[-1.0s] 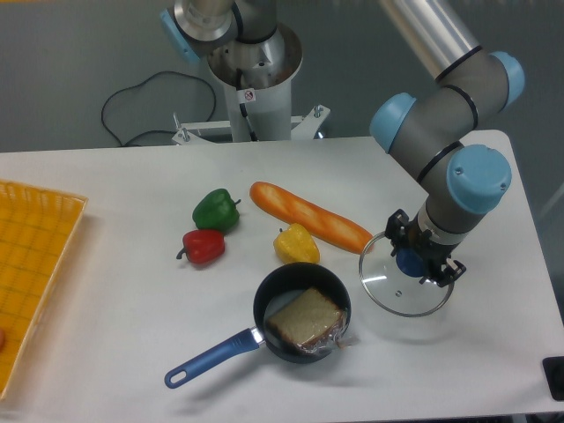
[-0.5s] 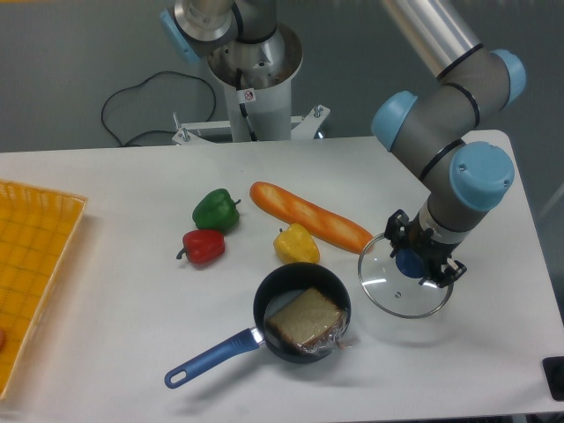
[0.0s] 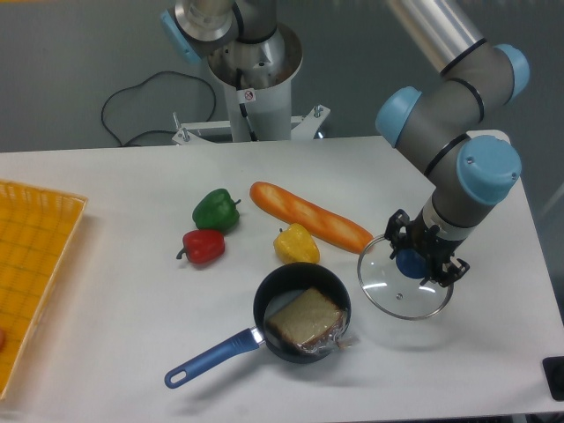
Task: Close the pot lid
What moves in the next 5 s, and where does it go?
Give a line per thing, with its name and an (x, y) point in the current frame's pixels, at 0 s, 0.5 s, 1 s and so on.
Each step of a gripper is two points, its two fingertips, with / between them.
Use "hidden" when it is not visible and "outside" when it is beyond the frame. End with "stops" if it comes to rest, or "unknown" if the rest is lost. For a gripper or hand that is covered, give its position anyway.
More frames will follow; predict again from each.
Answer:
glass pot lid with blue knob: (405, 276) (400, 275) (396, 264) (389, 259) (376, 273) (363, 286) (349, 294) (339, 302) (331, 307) (324, 308) (321, 307)
gripper: (421, 280)/(395, 258) (419, 279)/(392, 258) (404, 270)/(373, 250) (412, 248)/(380, 231) (397, 268)/(363, 252) (380, 281)/(347, 266) (359, 289)/(328, 275) (352, 294)/(322, 280) (341, 306)/(313, 291) (335, 304)/(308, 289) (331, 305)/(304, 290)

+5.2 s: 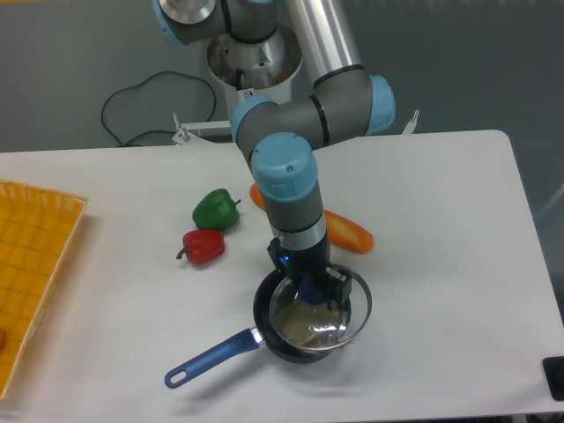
glass pot lid with blue knob: (320, 307) (319, 307) (317, 306) (310, 305) (309, 305) (309, 307) (309, 308) (307, 308) stops
gripper: (330, 304)/(303, 289) (329, 303)/(303, 288) (329, 303)/(301, 289) (319, 302)/(293, 286) (319, 302)/(292, 287) (319, 304)/(293, 288) (320, 305)/(294, 290) (317, 305)/(292, 290) (313, 310)/(288, 293) (311, 309)/(286, 293) (322, 311)/(282, 285)

